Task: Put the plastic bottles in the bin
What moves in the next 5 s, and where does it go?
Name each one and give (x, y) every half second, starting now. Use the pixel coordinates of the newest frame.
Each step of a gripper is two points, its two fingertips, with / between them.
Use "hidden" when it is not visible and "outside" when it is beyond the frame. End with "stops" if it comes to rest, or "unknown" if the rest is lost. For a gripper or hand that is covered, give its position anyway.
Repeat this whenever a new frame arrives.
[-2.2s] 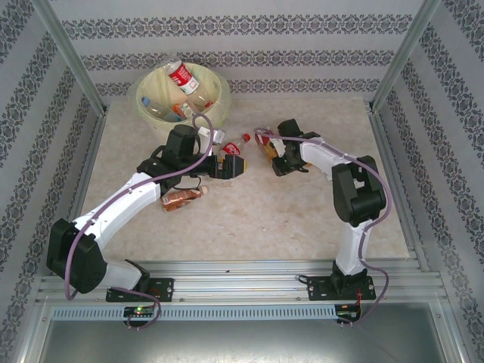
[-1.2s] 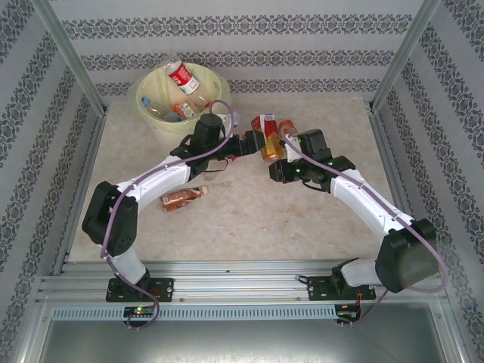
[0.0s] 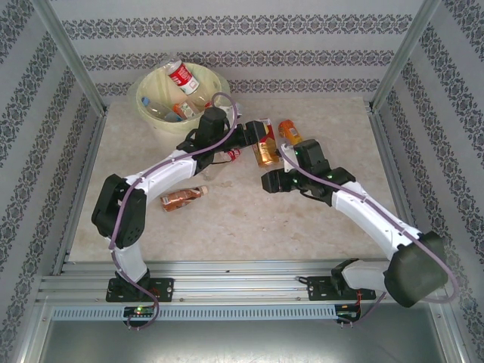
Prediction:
amber bottle with red and gold label: (265, 145) (259, 111) (223, 84) (197, 66) (203, 80) (207, 90) (209, 93) stops
robot's left gripper: (256, 133)/(266, 129) (249, 94)/(262, 94) (200, 51)/(218, 52) (179, 49)/(197, 47) (188, 62)/(204, 60) (184, 70)/(208, 66) (161, 52)/(184, 46) (162, 65)/(179, 61) (158, 67)/(175, 63) (152, 78)/(179, 73) (192, 131)/(213, 134)
robot's right gripper: (263, 181)/(278, 177) (267, 170)/(290, 163) (269, 168)/(292, 160) (270, 170)/(292, 162) (271, 172)/(294, 164) (271, 172)/(294, 164) (271, 172)/(294, 164) (272, 172)/(295, 164) (273, 170)/(297, 164) (277, 164)/(303, 164) (285, 155)/(309, 156)

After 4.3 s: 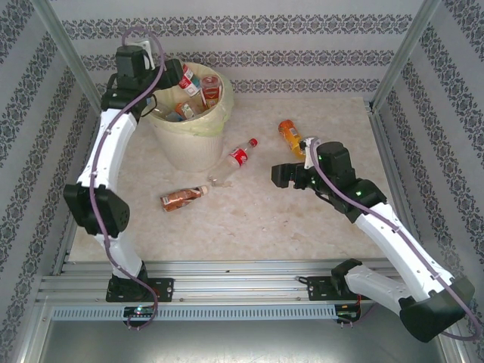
clear bottle with white cap: (324, 157) (324, 157) (324, 157) (324, 157) (324, 157) (324, 157) (324, 157) (324, 157) (323, 156) (322, 145) (310, 129)
robot's left gripper: (153, 72)/(176, 66) (167, 108)/(192, 107) (215, 155)/(235, 160) (233, 162)/(253, 167) (241, 164)/(260, 169) (252, 167)/(269, 172) (255, 165)/(272, 171) (256, 167)/(272, 171) (256, 167)/(272, 171) (258, 165)/(274, 167) (263, 144)/(278, 145)
robot's right gripper: (274, 169)/(300, 167) (283, 158)/(309, 158) (292, 160)/(313, 162) (313, 163)/(333, 168) (317, 169)/(336, 174) (318, 174)/(337, 177) (319, 176)/(333, 178) (321, 176)/(332, 177) (320, 178)/(332, 179) (323, 173)/(330, 174) (297, 150)/(304, 151)

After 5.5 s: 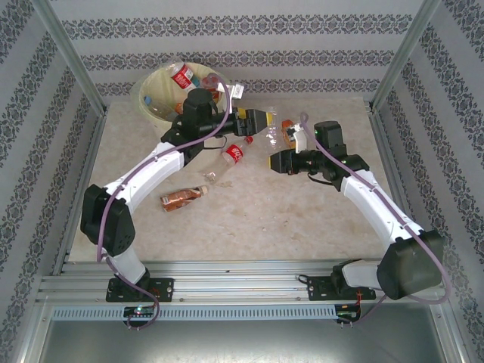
clear bottle with white cap: (273, 132) (263, 132) (262, 134) (241, 103) (195, 66) (185, 79) (174, 93) (171, 95) stops
robot's left gripper: (257, 115)/(271, 117) (257, 119)/(267, 120) (259, 119)/(265, 119) (237, 83)/(247, 86) (176, 47)/(192, 47) (160, 71)/(174, 69) (146, 79)/(164, 72) (140, 76)/(163, 66) (149, 94)/(176, 91) (195, 151)/(217, 157) (217, 154)/(237, 159)
robot's right gripper: (268, 161)/(273, 160) (261, 161)/(265, 160) (258, 164)/(263, 162) (262, 159)/(273, 151) (266, 156)/(279, 147) (267, 155)/(281, 146) (267, 155)/(281, 146) (267, 153)/(283, 146) (270, 151)/(291, 150) (280, 156)/(304, 155) (296, 161)/(316, 157)

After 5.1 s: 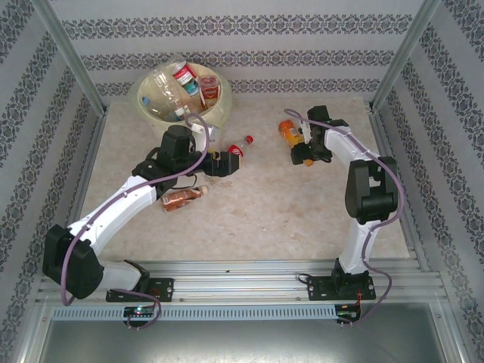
orange bottle: (296, 142) (296, 142) (293, 141) (295, 136) (288, 127) (271, 129) (263, 131) (262, 124) (245, 101) (204, 69) (179, 71)
robot's left gripper: (220, 155)/(240, 160) (229, 158)/(249, 162) (231, 158)/(251, 163) (232, 157)/(252, 161) (238, 151)/(257, 149) (249, 128)/(268, 123) (252, 122)/(264, 118) (255, 119)/(263, 116) (243, 83)/(255, 83) (184, 49)/(201, 49) (167, 53)/(185, 53)
robot's right gripper: (298, 160)/(317, 157) (301, 163)/(315, 160) (303, 167)/(313, 165) (304, 166)/(311, 165) (292, 159)/(299, 158) (273, 165)/(279, 164) (267, 170)/(273, 168) (264, 170)/(274, 167) (265, 160)/(285, 152) (268, 156)/(287, 147) (268, 156)/(287, 147)

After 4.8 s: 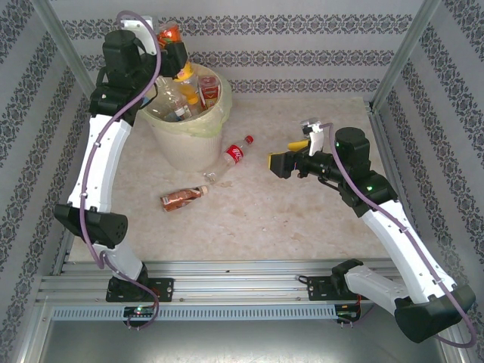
orange bottle: (180, 63) (178, 84) (175, 106) (169, 114) stops
robot's left gripper: (163, 47)/(181, 46) (171, 66)/(189, 66) (169, 71)/(192, 70) (166, 76)/(192, 75) (184, 125)/(209, 129) (199, 163)/(221, 166) (203, 163)/(224, 165) (204, 162)/(225, 164) (206, 163)/(227, 165) stops
robot's right gripper: (268, 156)/(287, 147) (268, 157)/(287, 148) (269, 157)/(289, 149) (267, 154)/(289, 149) (260, 141)/(280, 148) (257, 136)/(270, 149) (252, 129)/(260, 143) (249, 131)/(255, 144) (244, 133)/(250, 144) (242, 134)/(247, 145) (250, 138)/(252, 144)

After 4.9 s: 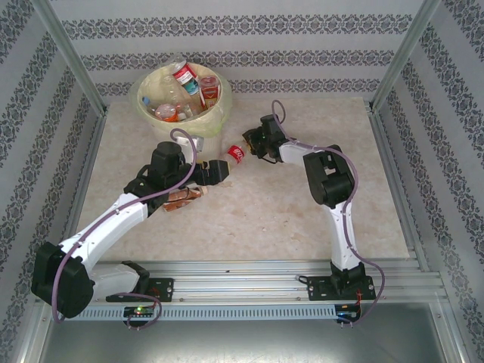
clear Coca-Cola bottle with red cap: (229, 160) (256, 157) (261, 166) (262, 175) (262, 175) (257, 158) (226, 106) (190, 65) (188, 75) (187, 85) (189, 90)
robot's left gripper: (208, 164)/(229, 166) (214, 167)/(234, 168) (233, 154)/(250, 159) (249, 163)/(262, 169) (256, 162)/(265, 166) (256, 158)/(263, 161) (222, 91)/(231, 93) (166, 48)/(179, 47) (169, 66)/(183, 66) (176, 80)/(191, 81) (173, 84)/(197, 84)
robot's right gripper: (246, 137)/(249, 143) (269, 129)/(272, 134) (261, 127)/(266, 129) (253, 137)/(259, 138) (252, 137)/(257, 138) (255, 134)/(267, 135) (271, 135)/(285, 130) (271, 140)/(285, 135) (266, 139)/(284, 133) (266, 141)/(284, 135) (267, 147)/(286, 141)

